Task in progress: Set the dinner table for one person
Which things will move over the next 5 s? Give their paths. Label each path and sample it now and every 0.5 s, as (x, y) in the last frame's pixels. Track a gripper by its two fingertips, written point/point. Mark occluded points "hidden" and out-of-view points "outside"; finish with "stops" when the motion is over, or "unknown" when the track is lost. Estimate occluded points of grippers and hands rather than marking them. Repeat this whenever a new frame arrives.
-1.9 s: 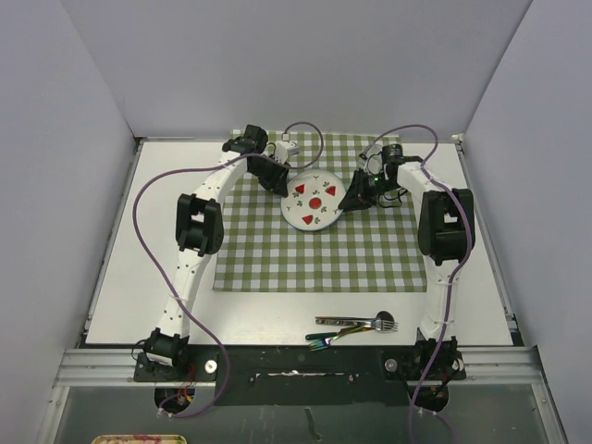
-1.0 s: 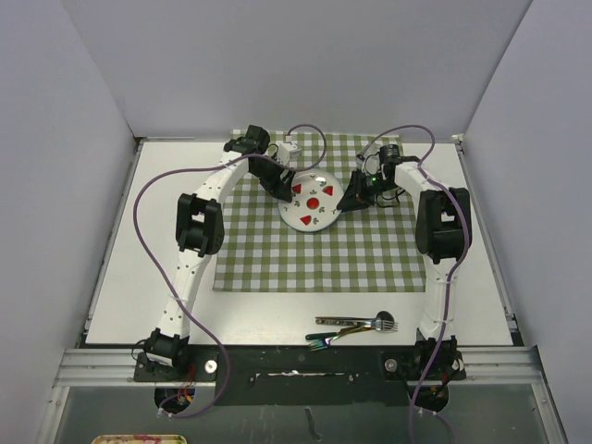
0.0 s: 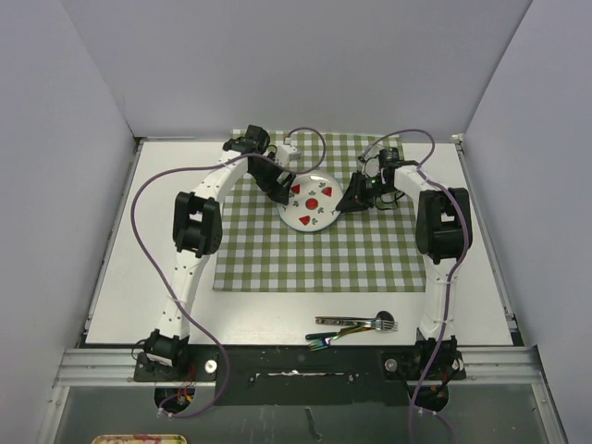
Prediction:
robot's left gripper: (276, 188)/(287, 202) (273, 184)/(285, 199) (272, 187)/(284, 202) (273, 191)/(284, 206) (272, 195)/(283, 210) (272, 196)/(283, 211) (272, 197)/(283, 212) (274, 198)/(285, 214) (274, 199)/(284, 215) (274, 198)/(285, 214) (256, 181)/(272, 196)
robot's right gripper: (336, 211)/(337, 212) (336, 211)/(336, 211) (335, 209)/(336, 209) (336, 210)/(337, 210) (336, 211)/(337, 211) (336, 210)/(337, 211) (335, 210)/(337, 211) (338, 210)/(340, 211) (339, 212)/(341, 214) (340, 212)/(343, 213) (348, 203)/(351, 204)

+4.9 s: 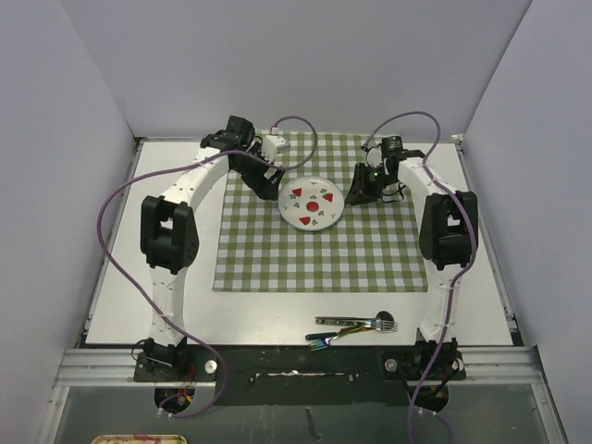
robot's left gripper: (262, 181)/(276, 198) (243, 198)/(261, 208) (243, 189)/(261, 200) (241, 195)/(260, 206) (241, 188)/(260, 198) (244, 184)/(263, 196) (243, 183)/(262, 194) (244, 188)/(263, 200) (248, 193)/(266, 206) stops
robot's right gripper: (346, 204)/(349, 205) (351, 205)/(355, 205) (347, 205)/(351, 205) (344, 188)/(348, 184) (351, 179)/(359, 173) (348, 177)/(357, 172) (340, 188)/(348, 183) (338, 197)/(345, 192) (337, 203)/(345, 198) (337, 208)/(344, 203) (338, 207)/(341, 205)

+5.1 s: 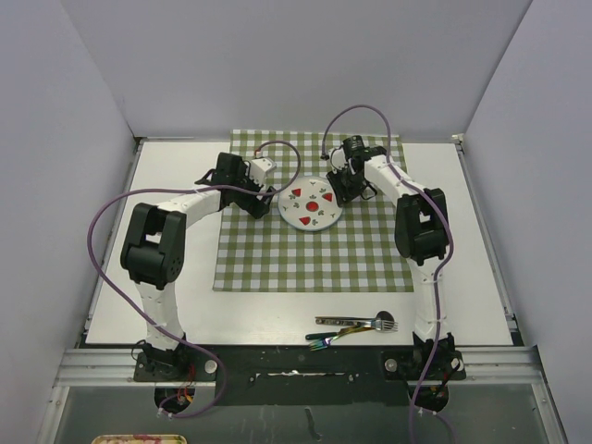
robot's left gripper: (251, 194)/(268, 210) (250, 198)/(267, 213) (250, 200)/(266, 216) (250, 200)/(266, 217) (251, 202)/(267, 219) (252, 204)/(268, 221) (252, 206)/(268, 223) (253, 207)/(268, 224) (253, 207)/(269, 224) (253, 207)/(269, 224) (251, 199)/(267, 217)
robot's right gripper: (338, 206)/(341, 205) (338, 205)/(340, 204) (339, 205)/(341, 204) (340, 204)/(342, 203) (340, 203)/(342, 202) (341, 203)/(342, 202) (344, 200)/(345, 200) (345, 199)/(346, 199) (344, 199)/(348, 197) (343, 198)/(348, 195) (339, 183)/(344, 180)

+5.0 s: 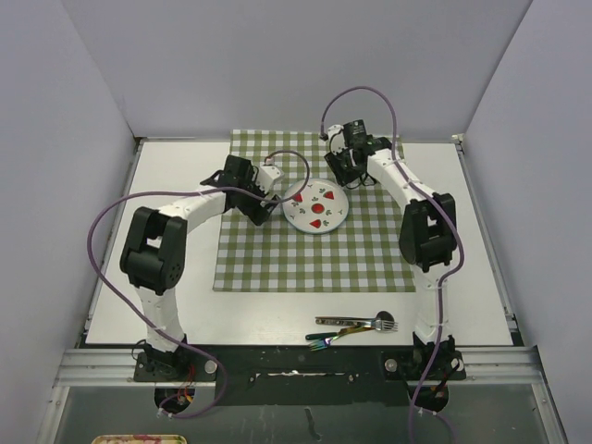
robot's left gripper: (251, 199)/(267, 217) (227, 162)/(251, 179) (194, 166)/(222, 179) (177, 186)/(206, 198) (189, 190)/(216, 199) (187, 195)/(214, 198) (212, 203)/(235, 209) (228, 213)/(244, 232) (226, 247)/(237, 269) (220, 260)/(232, 283) (219, 259)/(231, 281)
robot's right gripper: (339, 183)/(344, 180) (352, 165)/(361, 158) (376, 166)/(389, 159) (374, 162)/(386, 156) (368, 165)/(379, 160) (363, 179)/(373, 174) (351, 215)/(361, 206) (374, 264)/(380, 251) (368, 283)/(372, 269) (360, 299)/(361, 284) (357, 310)/(355, 295)

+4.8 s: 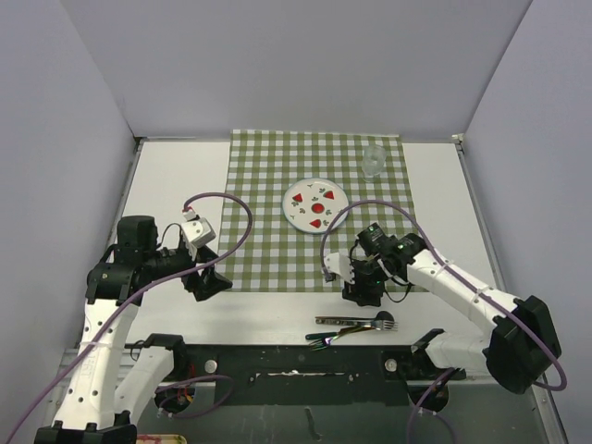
silver fork: (357, 324) (357, 324) (357, 324) (357, 324) (357, 324) (356, 322) (354, 321) (353, 317) (349, 310) (346, 307) (345, 307)
silver spoon: (355, 319) (355, 319) (355, 319) (355, 319) (355, 319) (354, 318) (353, 317) (351, 314) (348, 308) (345, 304) (344, 305)
robot's right gripper: (359, 305)/(358, 290) (356, 315)/(353, 297) (352, 321)/(349, 303) (352, 329)/(349, 312) (350, 329)/(346, 313) (346, 326)/(343, 312) (342, 321)/(339, 311) (341, 321)/(339, 312) (338, 317)/(337, 312) (334, 314)/(333, 309) (333, 314)/(332, 309)

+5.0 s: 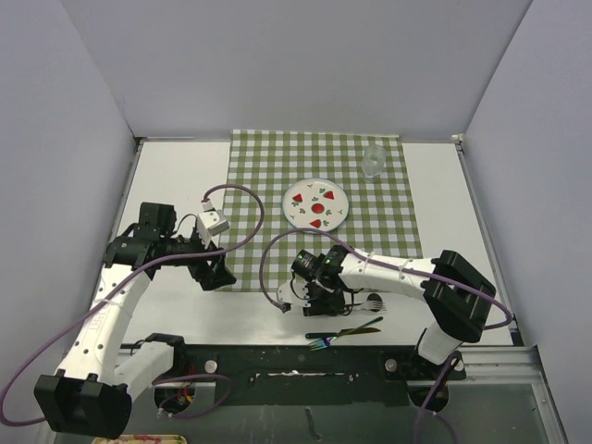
robot's right gripper: (333, 315)/(332, 310) (334, 321)/(333, 316) (333, 321)/(332, 316) (330, 318)/(328, 310) (329, 312)/(327, 304) (343, 319)/(341, 310) (345, 319)/(343, 310) (344, 317)/(342, 308) (341, 313)/(339, 305) stops

